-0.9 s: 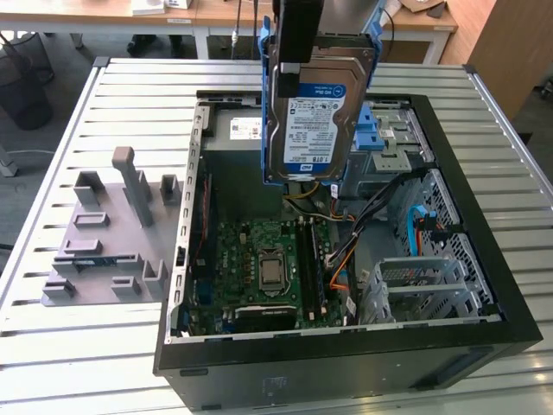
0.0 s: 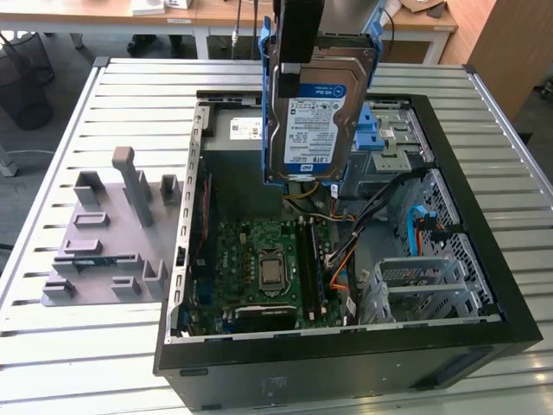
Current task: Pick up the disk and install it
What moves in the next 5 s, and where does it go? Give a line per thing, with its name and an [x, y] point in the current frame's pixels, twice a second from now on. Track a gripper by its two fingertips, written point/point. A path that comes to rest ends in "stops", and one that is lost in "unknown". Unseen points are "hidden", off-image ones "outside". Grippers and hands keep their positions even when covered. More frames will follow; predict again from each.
hard disk in blue caddy: [314, 109] [317, 116] [319, 122] [322, 129] [324, 136] [329, 140] [337, 143] [342, 151] [348, 161] [355, 168] [364, 174]
black two-finger gripper: [288, 95]/[288, 79] [289, 102]/[289, 86] [290, 110]/[290, 92] [292, 117]/[292, 99] [293, 124]/[293, 106] [299, 129]/[298, 111] [307, 133]/[306, 114] [311, 143]/[310, 124] [318, 154]/[316, 134] [326, 162]/[324, 143] [335, 169]/[333, 150]

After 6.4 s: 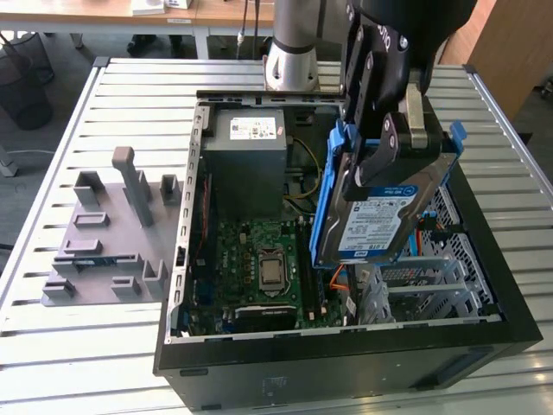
hard disk in blue caddy: [383, 199] [385, 200] [389, 200] [396, 201] [403, 209] [411, 214] [420, 216] [430, 216] [439, 215] [448, 215] [451, 215]
black two-finger gripper: [355, 199]/[352, 177] [358, 200]/[354, 178] [363, 201]/[359, 179] [371, 202]/[366, 181] [378, 211]/[374, 189] [387, 216]/[382, 193] [397, 218]/[392, 195] [410, 218]/[404, 195] [421, 218]/[414, 195] [430, 217]/[423, 195] [433, 217]/[426, 195]

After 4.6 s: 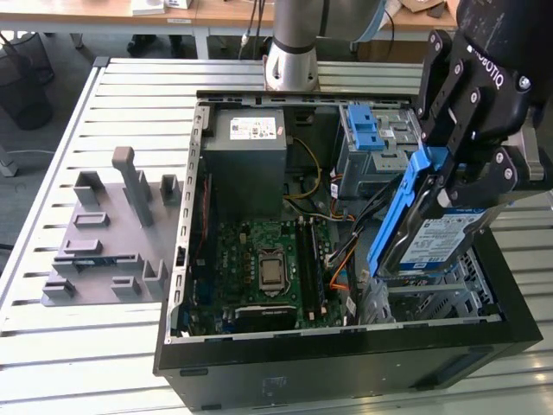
hard disk in blue caddy: [449, 214] [451, 215] [453, 216] [455, 218] [457, 220] [459, 222] [458, 224] [457, 226] [456, 228] stops
black two-finger gripper: [432, 217]/[425, 195] [434, 217]/[427, 195] [436, 218]/[429, 195] [440, 220]/[433, 198] [444, 222]/[436, 200] [448, 224]/[440, 202] [447, 226]/[439, 204] [445, 228]/[438, 206] [444, 230]/[437, 208] stops

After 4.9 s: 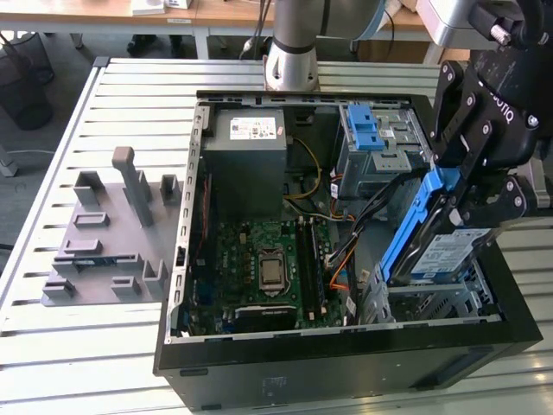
hard disk in blue caddy: [454, 231] [452, 232] [450, 234] [449, 236] [448, 237] [447, 239] [445, 241] [444, 242] [443, 244] [441, 246] [440, 248]
black two-finger gripper: [442, 233]/[435, 211] [441, 234]/[433, 213] [439, 236]/[432, 216] [438, 238]/[431, 218] [437, 240]/[430, 219] [435, 242]/[429, 221] [434, 244]/[427, 223] [433, 246]/[426, 225] [432, 248]/[425, 227] [431, 250]/[424, 229] [430, 252]/[423, 231]

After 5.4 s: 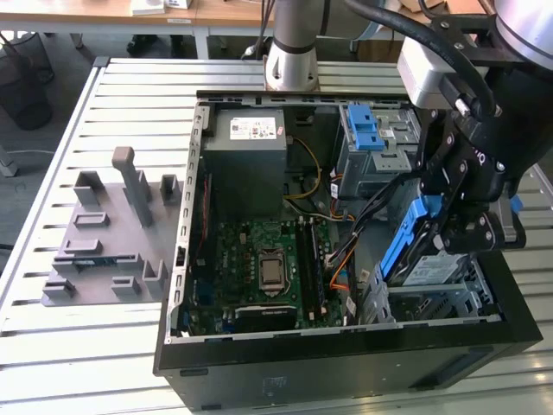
hard disk in blue caddy: [439, 249] [438, 251] [437, 253] [435, 254] [434, 256] [433, 258] [432, 260] [431, 262] [429, 264] stops
black two-finger gripper: [429, 253]/[422, 233] [427, 255]/[420, 235] [425, 258]/[418, 238] [423, 260]/[417, 240] [422, 263]/[416, 243] [421, 265]/[414, 246] [419, 267]/[413, 248] [418, 269]/[412, 250] [416, 272]/[410, 253] stops

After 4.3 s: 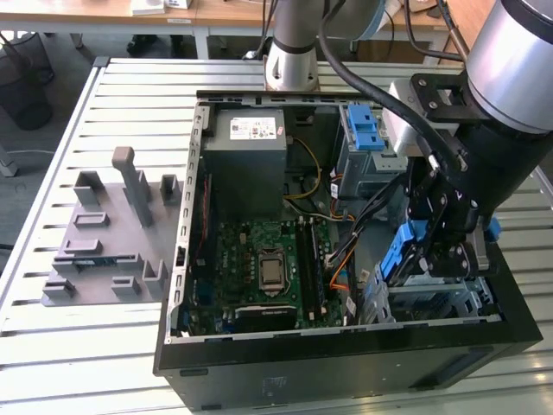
hard disk in blue caddy: [429, 265] [428, 267] [427, 269] [423, 274] [419, 281] [414, 288] stops
black two-finger gripper: [416, 273]/[410, 254] [414, 275]/[408, 256] [413, 276]/[407, 257] [414, 278]/[406, 254] [415, 280]/[405, 249] [416, 282]/[405, 244] [415, 281]/[404, 246] [412, 278]/[404, 253] [409, 271]/[406, 261] stops

